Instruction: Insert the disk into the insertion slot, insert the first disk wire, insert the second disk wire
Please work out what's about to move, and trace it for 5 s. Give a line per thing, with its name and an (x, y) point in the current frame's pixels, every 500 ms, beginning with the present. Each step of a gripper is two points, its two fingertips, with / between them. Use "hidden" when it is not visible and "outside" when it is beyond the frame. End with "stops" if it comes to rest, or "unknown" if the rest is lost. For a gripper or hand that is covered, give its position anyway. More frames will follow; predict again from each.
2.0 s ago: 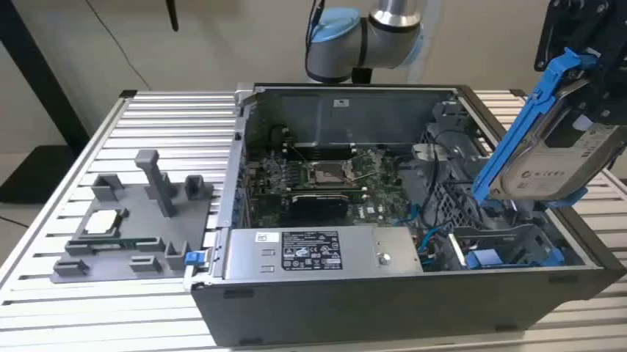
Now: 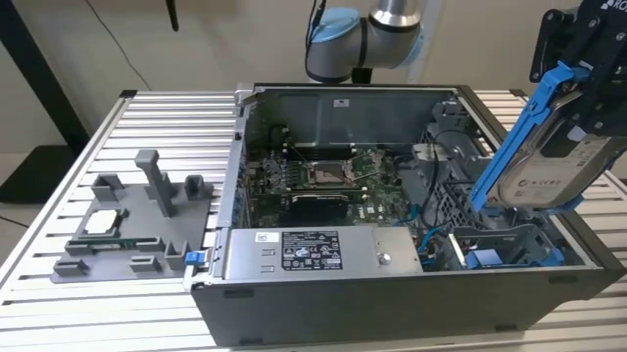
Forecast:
hard disk in blue caddy: (551, 150) (549, 157) (546, 164) (543, 171) (540, 174) (536, 181) (532, 185) (530, 189) (528, 192) (526, 195) (524, 198)
gripper: (542, 145)/(542, 145) (543, 152)/(543, 152) (539, 159)/(539, 159) (535, 165)/(535, 165) (531, 170)/(531, 170) (528, 175)/(528, 175) (525, 179)/(525, 179) (522, 183)/(522, 183) (519, 186)/(519, 186) (516, 190)/(516, 190) (515, 192)/(515, 192)

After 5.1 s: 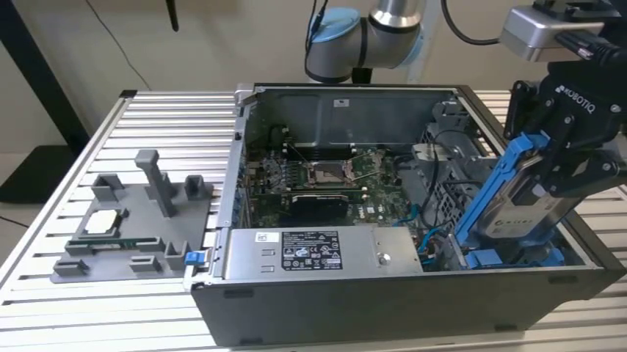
hard disk in blue caddy: (524, 198) (523, 200) (521, 203) (517, 208) (514, 213) (511, 218) (506, 229) (501, 240) (496, 251) (493, 258) (493, 258)
gripper: (515, 193)/(515, 193) (514, 195)/(514, 195) (511, 198)/(511, 198) (507, 201)/(507, 201) (502, 206)/(502, 206) (497, 197)/(510, 216) (490, 172)/(529, 232) (491, 168)/(530, 228) (493, 162)/(533, 221) (488, 156)/(525, 213) (482, 156)/(518, 211)

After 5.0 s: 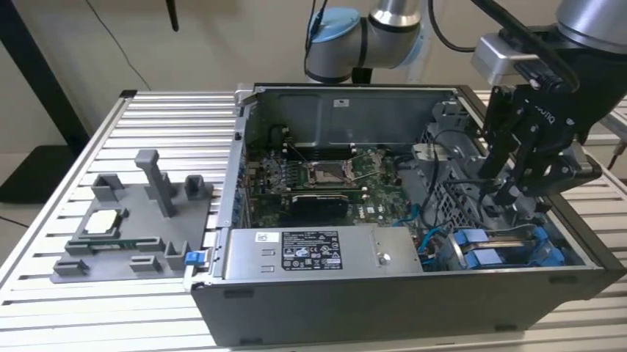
gripper: (482, 156)/(518, 211) (478, 155)/(514, 210) (478, 153)/(514, 208) (478, 152)/(514, 207) (476, 152)/(511, 207) (477, 152)/(512, 207) (477, 152)/(512, 207) (481, 162)/(504, 200) (489, 184)/(489, 184) stops

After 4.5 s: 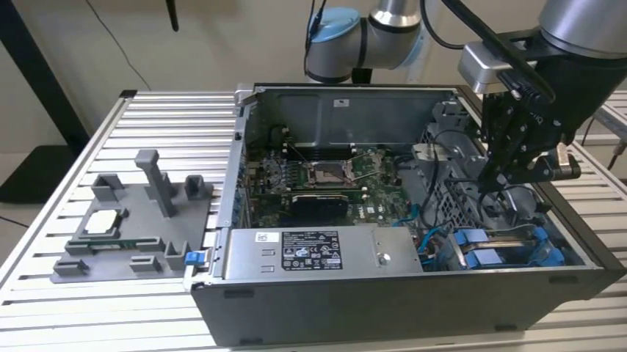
black disk wire: (479, 190) (479, 190) (480, 191) (480, 192) (481, 192) (482, 193) (484, 194) (485, 195) (487, 195) stops
gripper: (489, 184)/(489, 184) (488, 185)/(488, 185) (489, 188)/(489, 188) (490, 193)/(490, 193) (493, 197)/(493, 197) (497, 201)/(497, 201) (502, 205)/(502, 205) (506, 209)/(506, 209) (509, 212)/(509, 212) (514, 215)/(514, 215) (518, 218)/(518, 218)

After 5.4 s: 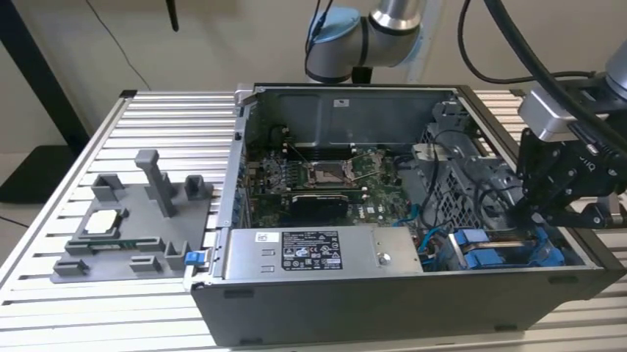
gripper: (519, 220)/(519, 220) (520, 223)/(520, 223) (520, 225)/(520, 225) (520, 227)/(520, 227) (520, 227)/(520, 227) (521, 227)/(521, 227) (520, 226)/(520, 226) (520, 225)/(520, 225) (517, 229)/(517, 229) (508, 191)/(548, 251) (517, 178)/(559, 239)

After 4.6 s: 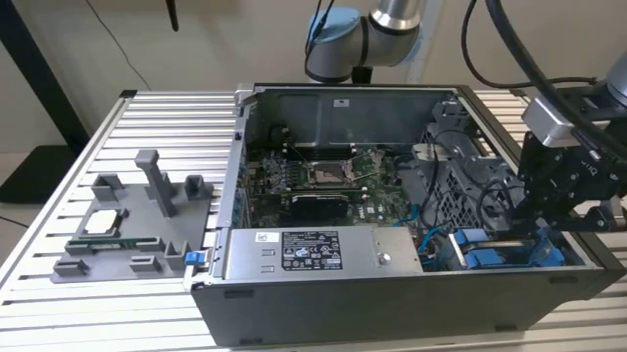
gripper: (510, 188)/(550, 249) (519, 176)/(562, 237) (521, 173)/(565, 234) (530, 173)/(575, 233) (535, 171)/(580, 231) (537, 170)/(576, 231) (539, 172)/(577, 232) (539, 170)/(576, 230) (537, 170)/(573, 230) (536, 169)/(571, 228) (535, 169)/(569, 228)

